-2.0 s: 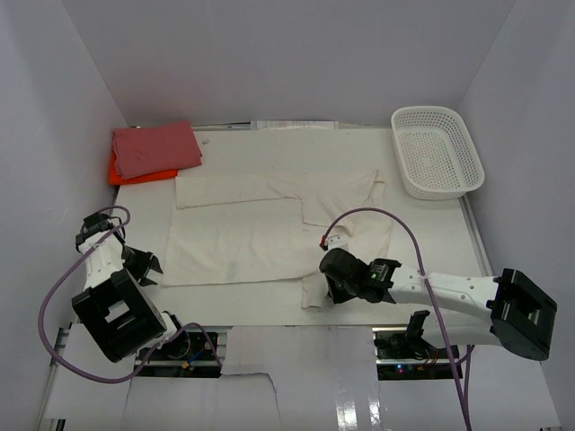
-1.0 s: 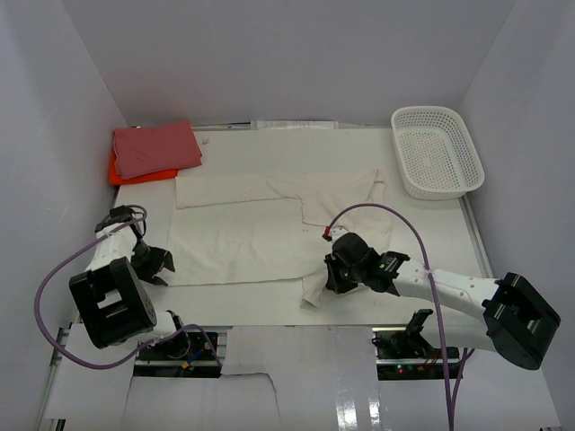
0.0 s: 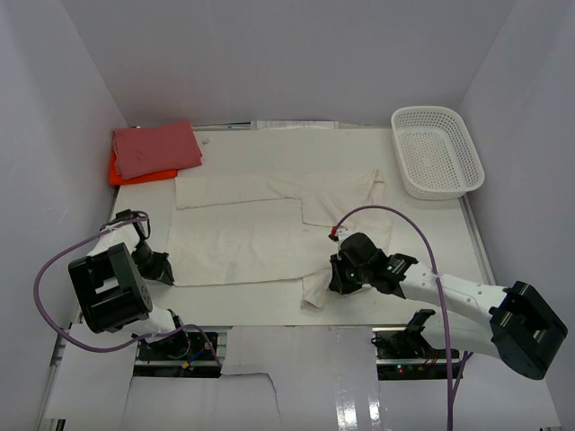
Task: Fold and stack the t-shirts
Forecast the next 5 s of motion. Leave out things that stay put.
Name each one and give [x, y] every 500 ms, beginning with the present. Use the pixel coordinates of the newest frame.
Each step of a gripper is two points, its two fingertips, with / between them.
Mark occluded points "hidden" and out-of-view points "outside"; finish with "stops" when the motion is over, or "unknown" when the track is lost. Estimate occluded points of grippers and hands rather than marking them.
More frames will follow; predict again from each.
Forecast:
cream t-shirt: [282, 231] [282, 231] [283, 228] [284, 220] [283, 217] [282, 213] [282, 212] [281, 210] stops
robot's left gripper: [171, 283]/[171, 283] [171, 278]/[171, 278] [173, 261]/[173, 261] [173, 244]/[173, 244] [174, 244]/[174, 244] [172, 233]/[172, 233] [174, 233]/[174, 233] [172, 223]/[172, 223] [173, 219]/[173, 219] [173, 214]/[173, 214] [176, 214]/[176, 214]
robot's right gripper: [332, 286]/[332, 286] [335, 283]/[335, 283] [340, 263]/[340, 263] [356, 231]/[356, 231] [356, 206]/[356, 206] [360, 200]/[360, 200] [362, 195]/[362, 195] [365, 188]/[365, 188] [365, 182]/[365, 182] [360, 177]/[360, 177] [352, 169]/[352, 169]

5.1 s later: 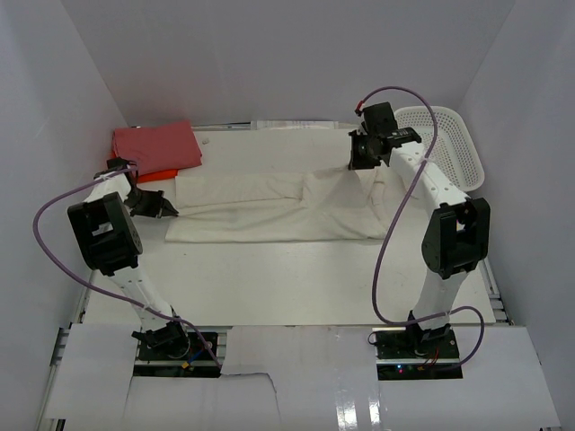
cream t-shirt: [280, 207] [280, 207] [280, 207] [280, 207] [280, 207] [278, 210] [276, 219] [279, 231] [291, 240] [301, 249] [301, 249]
robot's left gripper: [177, 214]/[177, 214] [171, 225]/[176, 206] [151, 196]/[160, 176] [205, 165]/[220, 154] [218, 181]/[233, 173] [209, 189]/[226, 181] [205, 230]/[220, 221] [226, 269]/[241, 258] [261, 296]/[278, 287] [282, 311]/[300, 303] [259, 210]/[278, 199]
robot's right gripper: [351, 168]/[351, 168] [346, 167]/[354, 167] [349, 170]/[360, 171] [352, 215]/[358, 215] [358, 229]/[358, 229] [361, 216]/[361, 216] [355, 187]/[355, 187] [340, 167]/[340, 167] [329, 157]/[329, 157] [316, 159]/[316, 159] [319, 130]/[319, 130]

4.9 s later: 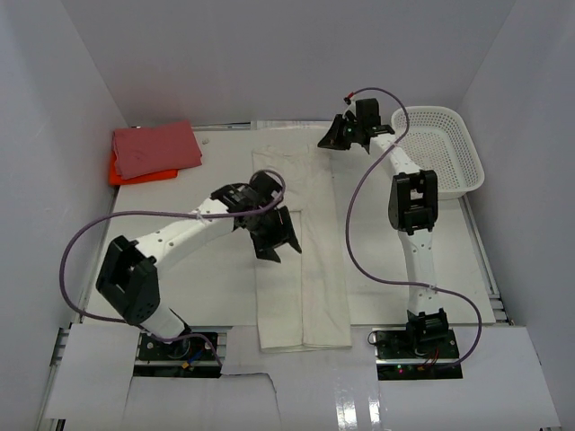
robot's left gripper: [279, 260]/[299, 250] [249, 179]/[268, 172] [249, 165]/[263, 160] [255, 171]/[266, 167] [259, 171]/[271, 167] [257, 174]/[267, 169] [258, 173]/[267, 169] [259, 172]/[267, 169] [263, 170]/[271, 167] [269, 171]/[269, 171] [265, 174]/[265, 174]
robot's right gripper: [318, 145]/[318, 145] [311, 144]/[311, 144] [302, 166]/[302, 166] [303, 170]/[303, 170] [306, 170]/[306, 170] [307, 171]/[307, 171] [308, 173]/[308, 173] [308, 175]/[309, 175] stops

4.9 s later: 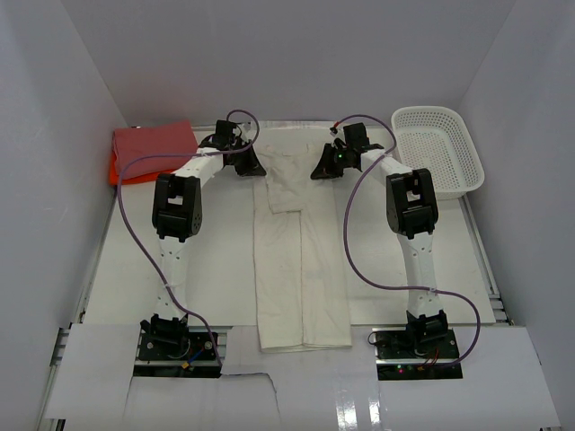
robot's left gripper: [266, 173]/[266, 173] [262, 158]/[262, 158] [254, 169]/[254, 169] [235, 183]/[254, 170] [254, 148]/[269, 136] [268, 161]/[280, 150] [268, 153]/[280, 143] stops
robot's right gripper: [312, 176]/[312, 176] [312, 176]/[312, 176] [312, 175]/[312, 176] [311, 171]/[313, 172] [314, 179]/[318, 181] [294, 221]/[298, 222] [287, 228]/[292, 229] [279, 222]/[285, 223] [279, 224]/[279, 224] [283, 221]/[283, 221] [291, 225]/[295, 225]

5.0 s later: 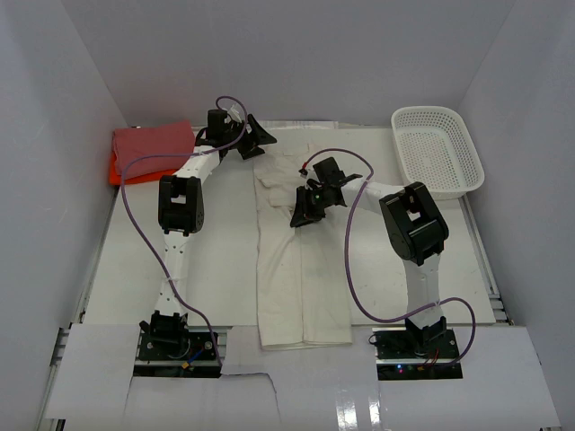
robot's right gripper: [291, 224]/[294, 225] [294, 233]/[301, 233] [301, 260]/[307, 260] [293, 268]/[299, 268] [288, 272]/[293, 272] [296, 281]/[296, 281] [294, 283]/[299, 283] [292, 300]/[298, 299] [292, 311]/[299, 310] [300, 317]/[300, 317] [298, 321]/[304, 320]

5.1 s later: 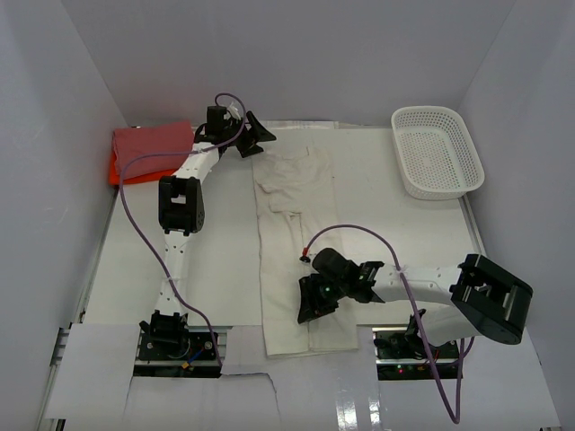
robot's left gripper: [263, 149]/[275, 138] [238, 145]/[253, 131] [242, 284]/[265, 274] [245, 330]/[272, 325] [242, 349]/[269, 345] [247, 349]/[273, 344] [249, 350]/[274, 345] [256, 352]/[278, 349] [267, 351]/[272, 350] [272, 350]/[272, 350] [275, 345]/[275, 345]
robot's right gripper: [298, 320]/[305, 318] [294, 284]/[301, 282] [329, 307]/[346, 304] [346, 330]/[363, 328] [354, 344]/[366, 342] [352, 345]/[358, 344] [352, 345]/[353, 344] [351, 345]/[352, 345] [351, 346]/[352, 346] [350, 346]/[350, 346] [345, 344]/[345, 344]

